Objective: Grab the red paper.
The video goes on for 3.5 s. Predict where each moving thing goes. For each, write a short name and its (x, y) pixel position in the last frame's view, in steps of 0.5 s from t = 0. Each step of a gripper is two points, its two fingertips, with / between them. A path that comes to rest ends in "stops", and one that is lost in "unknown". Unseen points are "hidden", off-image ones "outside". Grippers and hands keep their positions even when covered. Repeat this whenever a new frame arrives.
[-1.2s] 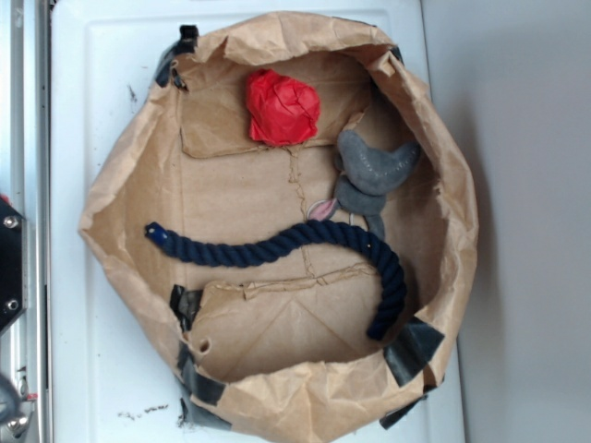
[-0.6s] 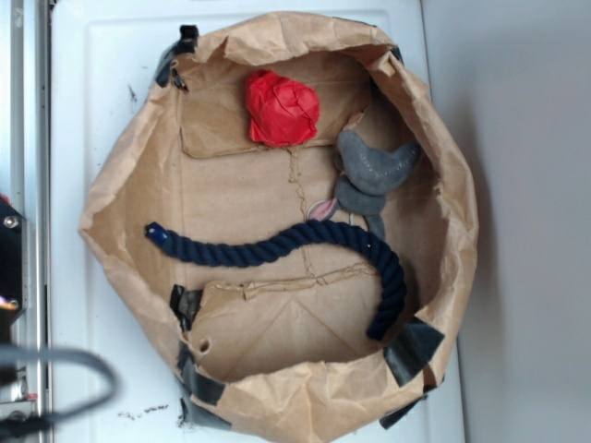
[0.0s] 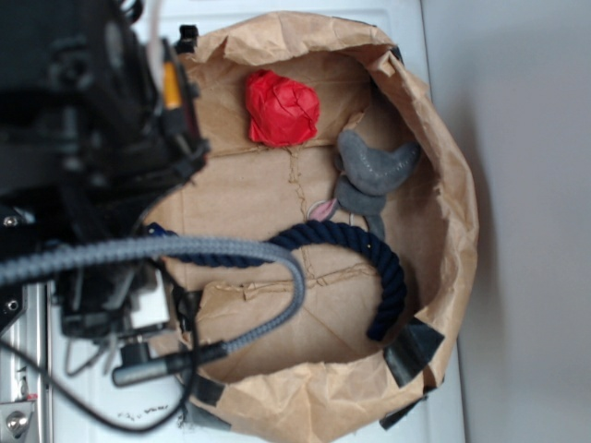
brown paper bag: (284, 226) (284, 226) (284, 226) (284, 226) (284, 226) (288, 225) (292, 224) (297, 224)
robot gripper: (134, 115)/(145, 226) (215, 120)/(242, 214) (295, 117)/(339, 195) (283, 103)/(329, 178) (259, 91)/(306, 163) (263, 84)/(308, 153) (267, 76)/(311, 142) (272, 68)/(313, 131)

